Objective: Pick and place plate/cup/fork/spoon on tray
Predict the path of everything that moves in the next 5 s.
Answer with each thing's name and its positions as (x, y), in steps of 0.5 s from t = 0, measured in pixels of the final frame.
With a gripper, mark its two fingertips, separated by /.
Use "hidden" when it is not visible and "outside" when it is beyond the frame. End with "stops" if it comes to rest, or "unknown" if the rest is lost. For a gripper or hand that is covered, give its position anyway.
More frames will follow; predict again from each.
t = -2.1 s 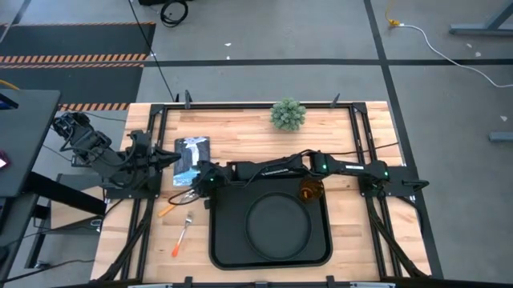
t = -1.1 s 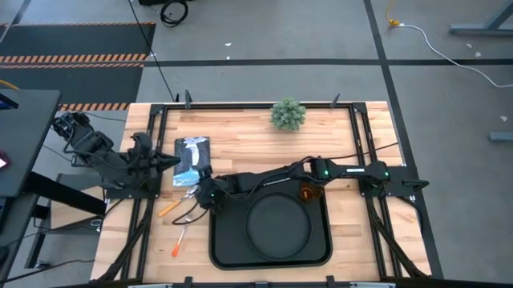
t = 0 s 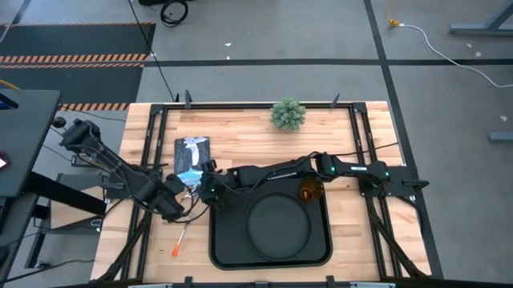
spoon with orange handle: (178, 202) (178, 202) (178, 202) (178, 203) (181, 204) (186, 207) (191, 210) stops
robot's left gripper: (169, 196)/(172, 201) (171, 197)/(172, 200) (174, 199)/(174, 199) (174, 198)/(174, 199) (178, 202)/(178, 203) (184, 209)/(187, 214) (188, 211)/(190, 216) (186, 211)/(187, 213) (184, 198)/(184, 198) (174, 161)/(173, 161) (177, 163)/(177, 163)
robot's right gripper: (203, 192)/(200, 181) (212, 192)/(208, 182) (203, 201)/(200, 192) (203, 208)/(199, 199) (202, 206)/(198, 198) (202, 208)/(198, 199) (203, 207)/(199, 198) (204, 216)/(199, 207) (193, 215)/(189, 205) (190, 216)/(186, 207) (196, 202)/(194, 194)

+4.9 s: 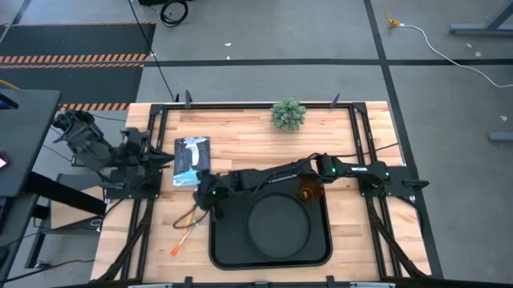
fork with red-orange handle: (185, 237) (185, 237) (185, 237) (185, 237) (185, 237) (185, 237) (185, 237) (189, 240) (200, 252) stops
robot's left gripper: (175, 158)/(175, 158) (171, 182)/(171, 183) (168, 193)/(168, 193) (165, 198)/(165, 198) (168, 208)/(168, 208) (179, 209)/(182, 212) (185, 202)/(188, 205) (199, 205)/(202, 209) (188, 200)/(190, 203) (181, 200)/(182, 201) (182, 195)/(182, 196)
robot's right gripper: (195, 206)/(192, 197) (203, 199)/(201, 191) (203, 196)/(204, 187) (198, 186)/(200, 178) (198, 189)/(199, 181) (199, 190)/(201, 183) (210, 182)/(211, 174) (211, 184)/(212, 176) (202, 186)/(203, 179) (200, 193)/(201, 185) (199, 216)/(198, 207)

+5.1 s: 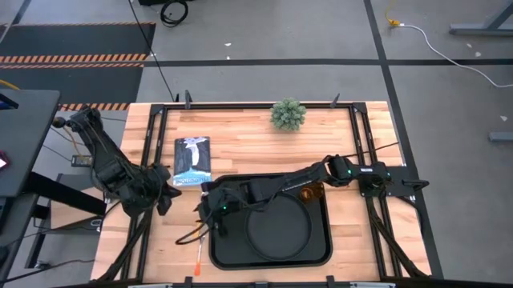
spoon with orange handle: (201, 215) (201, 215) (201, 215) (201, 215) (201, 214) (202, 213) (196, 208) (188, 203) (191, 206) (208, 212) (227, 220)
robot's right gripper: (196, 220)/(194, 210) (194, 211)/(193, 202) (198, 203)/(197, 194) (203, 193)/(203, 185) (205, 194)/(205, 186) (205, 192)/(205, 189) (203, 190)/(203, 189) (201, 187)/(201, 187) (202, 191)/(202, 191) (220, 191)/(220, 191) (234, 198)/(234, 198)

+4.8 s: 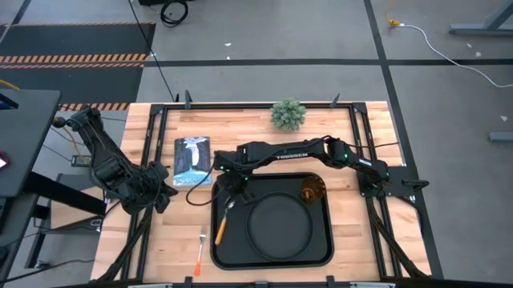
robot's left gripper: (178, 193)/(178, 193) (178, 193)/(178, 193) (178, 193)/(179, 193) (179, 194)/(179, 194) (179, 194)/(179, 194) (179, 193)/(179, 193) (179, 193)/(179, 193) (180, 193)/(180, 193) (181, 195)/(181, 195) (182, 195)/(182, 196) (183, 212)/(184, 214)
robot's right gripper: (231, 198)/(231, 198) (236, 199)/(236, 199) (236, 201)/(236, 201) (233, 200)/(232, 198) (225, 209)/(223, 204) (218, 224)/(216, 219) (228, 227)/(226, 220) (233, 216)/(231, 205) (231, 206)/(229, 196) (228, 198)/(225, 188) (232, 203)/(229, 193)

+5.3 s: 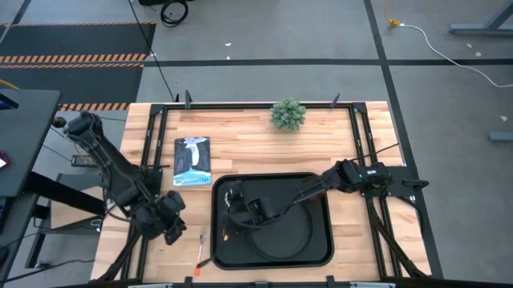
robot's left gripper: (185, 225)/(186, 229) (183, 248)/(187, 251) (196, 252)/(199, 257) (188, 241)/(193, 250) (191, 226)/(194, 232) (198, 221)/(198, 225) (201, 219)/(203, 225) (203, 219)/(205, 224) (205, 223)/(207, 228) stops
robot's right gripper: (232, 210)/(229, 201) (229, 231)/(226, 221) (231, 235)/(227, 225) (229, 239)/(225, 229) (227, 239)/(223, 229) (226, 241)/(222, 231) (224, 242)/(221, 232) (224, 243)/(220, 233) stops

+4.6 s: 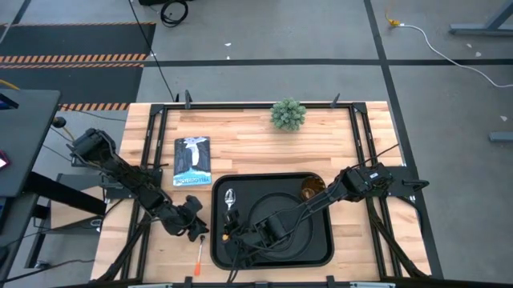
fork with red-orange handle: (200, 252) (200, 252) (200, 251) (201, 250) (200, 248) (199, 245) (203, 240) (222, 231) (234, 225) hidden hidden
robot's left gripper: (204, 226)/(207, 232) (203, 227)/(205, 231) (203, 227)/(204, 231) (203, 229)/(204, 230) (202, 229)/(202, 229) (200, 225)/(200, 225) (212, 212)/(212, 212) (227, 198)/(227, 198) (247, 202)/(247, 202) (249, 201)/(249, 201) (248, 196)/(249, 197)
robot's right gripper: (224, 246)/(220, 236) (224, 246)/(220, 236) (224, 246)/(220, 236) (224, 246)/(220, 236) (224, 246)/(220, 236) (224, 246)/(220, 236) (230, 232)/(227, 222) (237, 223)/(235, 213) (236, 229)/(233, 218) (234, 234)/(231, 223) (233, 236)/(230, 225)

